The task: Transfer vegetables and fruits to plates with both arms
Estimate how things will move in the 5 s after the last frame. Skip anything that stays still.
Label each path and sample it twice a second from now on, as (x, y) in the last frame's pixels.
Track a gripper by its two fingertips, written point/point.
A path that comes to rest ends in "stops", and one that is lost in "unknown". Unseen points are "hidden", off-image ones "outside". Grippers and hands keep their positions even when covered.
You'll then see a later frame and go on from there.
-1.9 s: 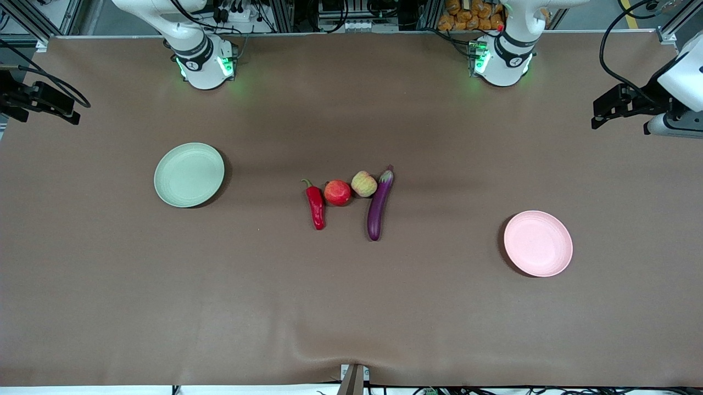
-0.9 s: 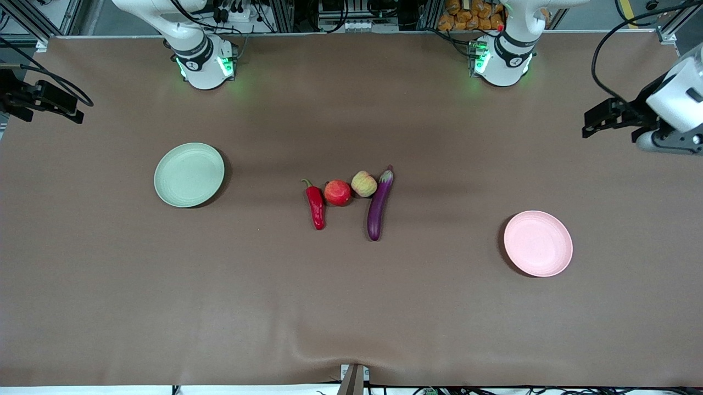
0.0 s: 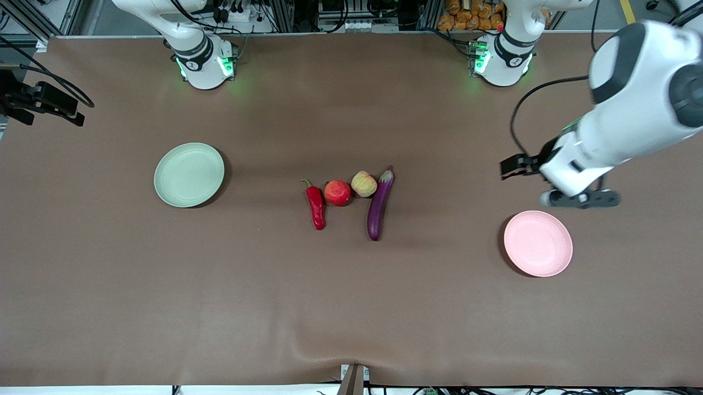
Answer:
purple eggplant: (379, 204) (379, 204) (379, 204) hidden (379, 204) (379, 204) (382, 208) (423, 224) (465, 232) (501, 237) (538, 241)
robot's left gripper: (505, 177)/(543, 177) (455, 201)/(492, 203) (401, 218)/(434, 214) (365, 218)/(395, 213) (363, 213)/(392, 212) (364, 215)/(388, 214) (368, 218)/(380, 218) (398, 236)/(411, 234) (493, 259)/(507, 256) (545, 257)/(559, 255) (535, 263)/(549, 261)
robot's right gripper: (35, 121)/(81, 122) (36, 121)/(82, 122) (37, 121)/(83, 122) (38, 122)/(84, 122) (38, 122)/(84, 123) (41, 125)/(86, 125) (65, 147)/(107, 148) (109, 147)/(148, 153) (201, 157)/(234, 173) (289, 171)/(312, 195) (322, 184)/(339, 207)

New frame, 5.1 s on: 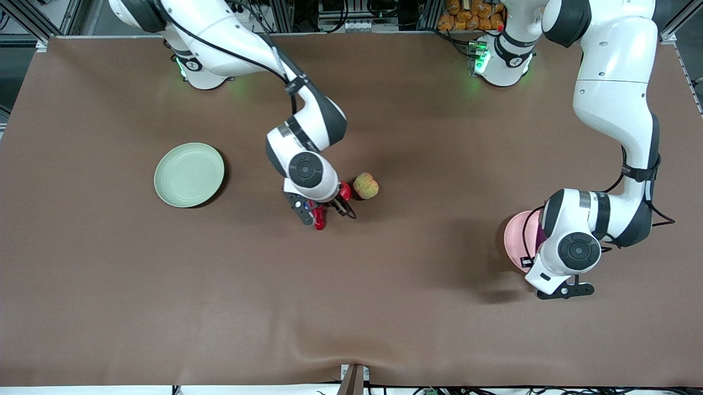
round red fruit: (337, 193) (337, 193) (328, 189) (287, 176) (227, 171) (192, 169) (190, 166) (189, 167) (188, 167) (187, 167) hidden
robot's left gripper: (536, 263)/(549, 261) (541, 259)/(554, 257) (534, 258)/(560, 254) (534, 263)/(568, 258) (467, 251)/(499, 244) (380, 220)/(412, 211) (319, 205)/(348, 197) (299, 207)/(325, 199) (303, 209)/(320, 204) (313, 214)/(322, 210) (391, 232)/(401, 225)
robot's right gripper: (325, 183)/(342, 206) (328, 183)/(345, 206) (324, 185)/(340, 203) (285, 167)/(305, 186) (205, 168)/(232, 178) (179, 168)/(204, 172) (160, 164)/(188, 168) (162, 165)/(190, 167) (169, 170)/(199, 173) (190, 167)/(220, 174) (231, 166)/(258, 176)

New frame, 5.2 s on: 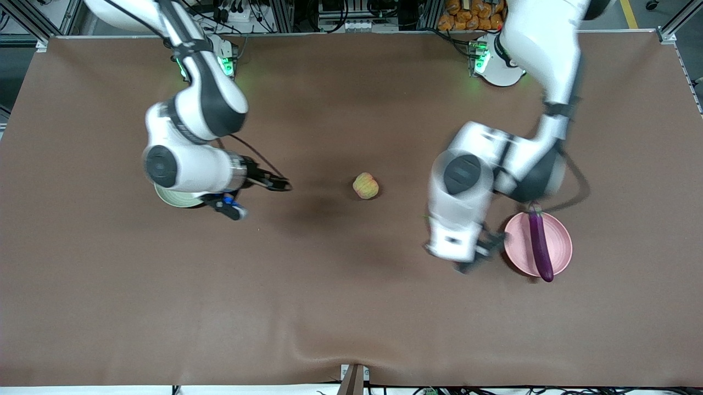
yellowish peach: (366, 185) (366, 185) (366, 185) (366, 185) (351, 184) (261, 181) (213, 185) (197, 188) stops
robot's left gripper: (449, 251)/(458, 244) (537, 258)/(548, 254) (527, 250)/(538, 248) (523, 243)/(534, 243) (519, 246)/(534, 245) (511, 250)/(545, 248) (512, 253)/(549, 247) (515, 229)/(552, 226) (547, 191)/(588, 193) (560, 145)/(606, 149) (571, 131)/(618, 135)
robot's right gripper: (261, 167)/(287, 181) (325, 180)/(347, 200) (353, 176)/(373, 195) (358, 176)/(376, 195) (350, 175)/(365, 191) (252, 173)/(275, 186) (195, 185)/(219, 192) (176, 180)/(200, 185) (167, 181)/(196, 187) (126, 197)/(158, 200) (69, 171)/(108, 168)

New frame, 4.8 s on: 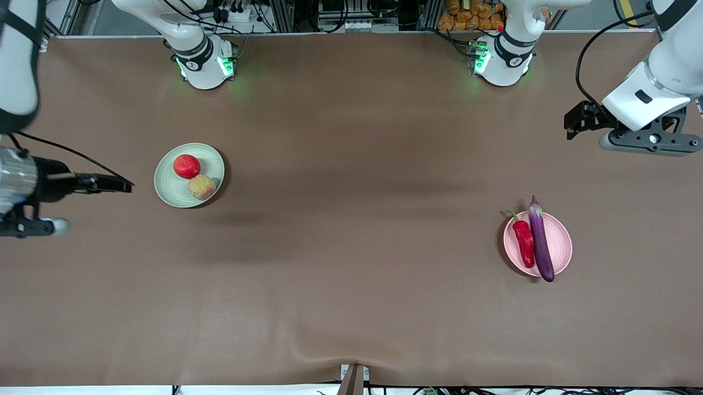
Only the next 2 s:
robot's left gripper: (569, 137)/(616, 142) (576, 127)/(623, 129) (580, 126)/(629, 129) stops
robot's right gripper: (93, 189)/(129, 187) (27, 127)/(74, 125) (31, 120)/(79, 116) (11, 122)/(63, 115) (13, 120)/(65, 113)

